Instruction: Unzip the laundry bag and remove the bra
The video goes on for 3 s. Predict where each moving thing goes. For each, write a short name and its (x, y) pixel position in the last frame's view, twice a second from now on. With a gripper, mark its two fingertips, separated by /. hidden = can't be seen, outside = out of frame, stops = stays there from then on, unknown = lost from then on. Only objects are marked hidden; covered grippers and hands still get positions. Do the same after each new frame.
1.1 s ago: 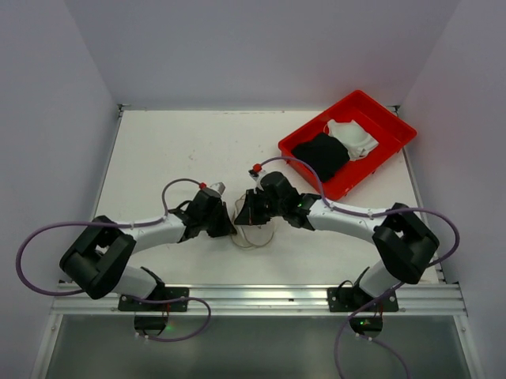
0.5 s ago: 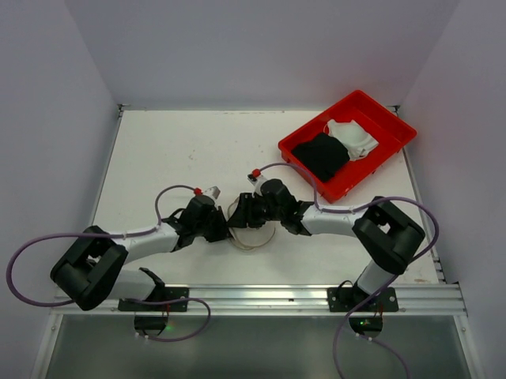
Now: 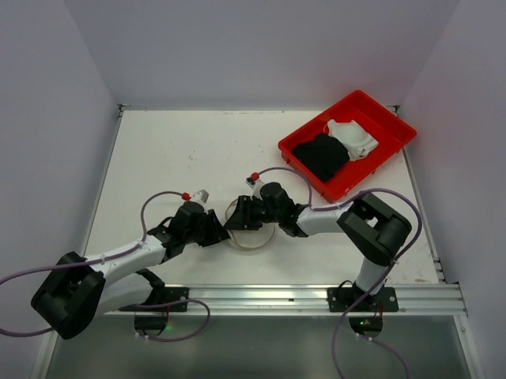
robot's left gripper: (225, 237)/(230, 236) (208, 240)/(226, 235) (196, 220)/(220, 213) (155, 188)/(180, 176) (111, 176)/(141, 165) (99, 196)/(131, 184) (101, 197)/(133, 186)
robot's right gripper: (224, 227)/(231, 227) (225, 228)/(233, 228) (232, 188)/(254, 184) (352, 158)/(381, 166) (402, 196)/(432, 202) (402, 211)/(432, 215) (401, 215)/(431, 217)

